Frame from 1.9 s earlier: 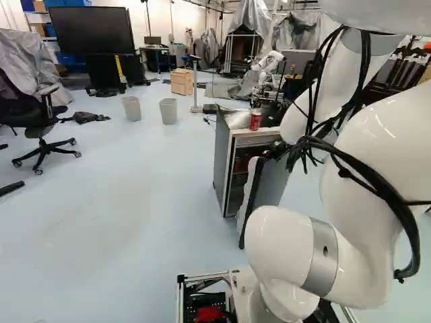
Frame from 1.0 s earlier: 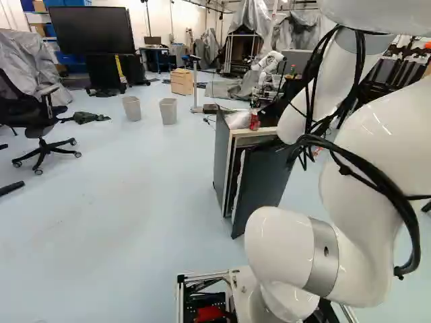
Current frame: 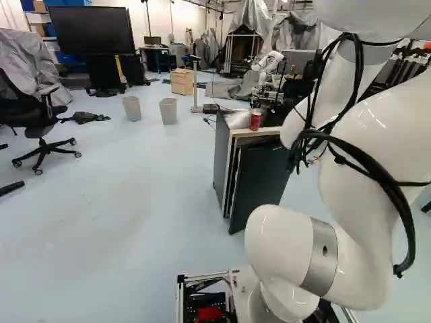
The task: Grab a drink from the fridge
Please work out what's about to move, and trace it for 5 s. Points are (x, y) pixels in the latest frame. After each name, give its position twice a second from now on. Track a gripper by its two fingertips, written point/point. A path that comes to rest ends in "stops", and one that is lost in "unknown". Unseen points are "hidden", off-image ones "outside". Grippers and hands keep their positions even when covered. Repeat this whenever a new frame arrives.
black mini fridge door: (261, 183) (261, 183) (261, 183) (261, 183) (261, 183) (261, 183) (261, 181) (260, 179) (260, 177) stops
robot's right gripper: (266, 144)/(291, 135) (270, 147)/(296, 139) (268, 151)/(293, 143) (265, 153)/(290, 147) (264, 153)/(288, 146) (261, 152)/(284, 145) (258, 150)/(281, 142) (255, 148)/(278, 140) (253, 146)/(275, 138) stops

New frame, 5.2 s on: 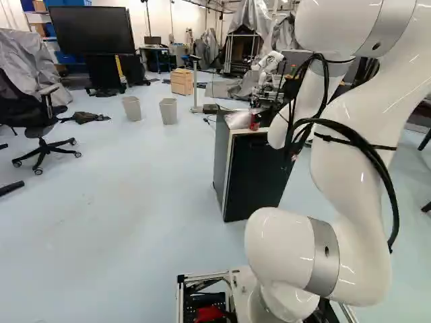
robot's right gripper: (251, 144)/(271, 136) (250, 143)/(271, 135) (252, 147)/(274, 139) (254, 147)/(277, 140) (255, 139)/(280, 136) (254, 132)/(280, 132) (251, 126)/(277, 128) (244, 126)/(269, 128) (241, 121)/(265, 123) (241, 118)/(265, 120) (245, 118)/(262, 119)

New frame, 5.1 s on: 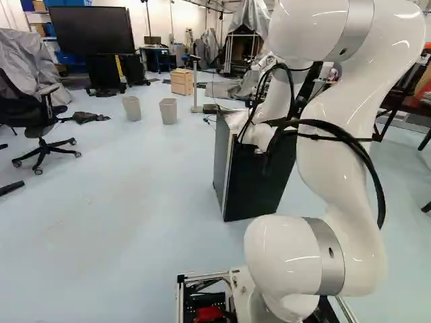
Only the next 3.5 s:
robot's right gripper: (247, 118)/(260, 119) (249, 115)/(258, 116) (250, 109)/(259, 110) (251, 107)/(260, 108) (248, 109)/(258, 109) (244, 113)/(253, 114) (238, 123)/(248, 123) (233, 134)/(244, 134)

